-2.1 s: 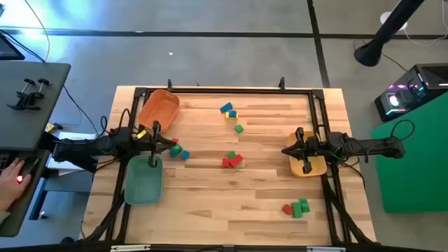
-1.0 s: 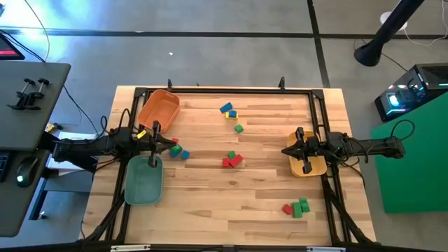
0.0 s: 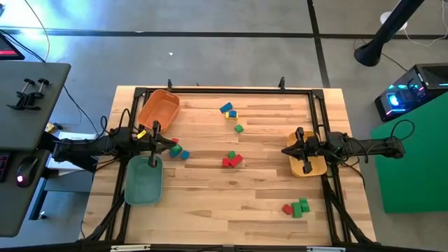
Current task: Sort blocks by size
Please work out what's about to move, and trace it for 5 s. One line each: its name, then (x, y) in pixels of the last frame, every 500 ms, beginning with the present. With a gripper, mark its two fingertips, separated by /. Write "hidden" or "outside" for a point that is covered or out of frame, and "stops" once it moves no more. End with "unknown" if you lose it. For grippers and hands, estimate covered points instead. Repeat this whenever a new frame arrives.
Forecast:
robot's right gripper: (282, 151)/(282, 151) (293, 151)/(293, 151) (273, 163)/(272, 162) (278, 192)/(274, 181) (289, 208)/(288, 196) (286, 212)/(288, 201) (285, 211)/(288, 201) (287, 208)/(291, 201) (290, 207)/(292, 204) (287, 206)/(292, 197) (292, 209)/(299, 200)

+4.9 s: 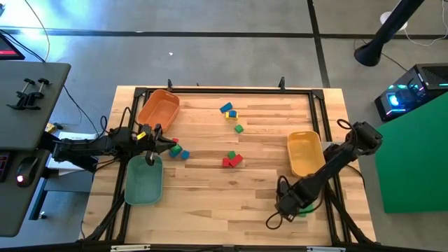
robot's right gripper: (292, 209)/(298, 200) (293, 210)/(299, 202) (294, 206)/(296, 203) (292, 208)/(296, 200) (280, 200)/(289, 191) (278, 196)/(287, 189) (279, 196)/(283, 193) (277, 171)/(281, 166) (300, 153)/(306, 150) stops

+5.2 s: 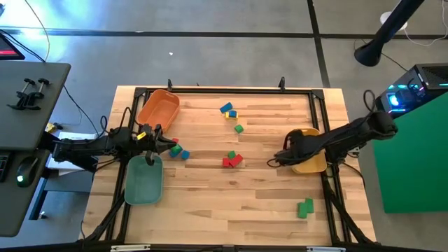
green cube: (176, 148) (176, 148) (176, 148) (176, 148) hidden hidden hidden hidden (186, 109) stops
robot's left gripper: (177, 144)/(176, 144) (177, 144)/(176, 144) (175, 130)/(175, 130) (172, 126)/(172, 127) (190, 125)/(191, 126) (193, 142)/(193, 143) (169, 142)/(172, 146) (167, 143)/(174, 150) (174, 145)/(181, 152) (185, 152)/(190, 159) (180, 151)/(186, 158)
robot's right gripper: (298, 149)/(309, 145) (269, 140)/(280, 132) (245, 153)/(252, 144) (231, 137)/(237, 128) (227, 138)/(232, 128) (226, 154)/(230, 143) stops

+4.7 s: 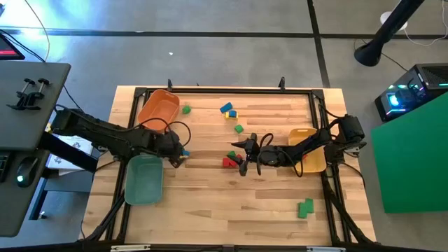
robot's left gripper: (171, 148)/(178, 155) (183, 152)/(189, 158) (175, 149)/(180, 154) (177, 152)/(180, 155) (193, 153)/(193, 154) (198, 170)/(198, 170) (152, 182)/(152, 183) (150, 183)/(150, 183) (151, 181)/(153, 183) (154, 179)/(157, 184) (175, 137)/(179, 142)

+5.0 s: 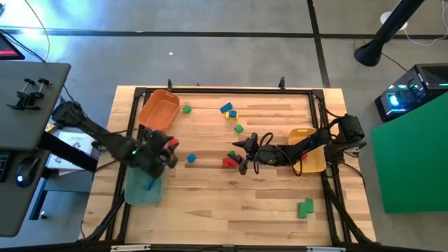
robot's left gripper: (175, 137)/(179, 142) (178, 117)/(185, 123) (173, 111)/(180, 115) (174, 104)/(181, 109) (195, 108)/(201, 114) (214, 116)/(217, 124) (219, 126)/(222, 133) (199, 142)/(200, 149) (179, 135)/(184, 140) (166, 139)/(173, 145) (163, 142)/(173, 148)
robot's right gripper: (228, 154)/(232, 144) (228, 150)/(233, 141) (228, 151)/(233, 141) (228, 151)/(233, 142) (230, 144)/(236, 135) (234, 120)/(239, 111) (233, 128)/(237, 119) (230, 141)/(234, 132) (230, 136)/(236, 127) stops

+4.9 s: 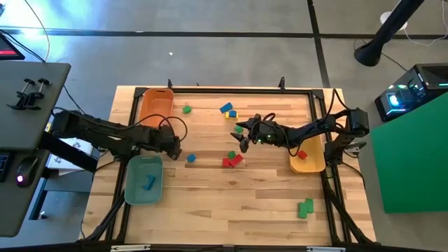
red rectangular block: hidden hidden hidden (186, 118) (176, 107) (167, 103) (162, 111) hidden (159, 114) stops
robot's left gripper: (164, 142)/(173, 148) (166, 145)/(174, 150) (170, 145)/(173, 147) (189, 134)/(192, 137) (157, 110)/(160, 112) (155, 113)/(159, 115) (150, 106)/(158, 112) (174, 103)/(182, 110) (203, 125)/(205, 135) (209, 132)/(210, 144) (209, 133)/(210, 145)
robot's right gripper: (231, 133)/(236, 125) (231, 133)/(236, 125) (231, 135)/(236, 126) (233, 142)/(237, 132) (240, 140)/(244, 130) (239, 140)/(243, 129) (239, 141)/(243, 130) (239, 139)/(243, 128) (239, 136)/(243, 126) (233, 138)/(236, 128) (231, 142)/(234, 131)

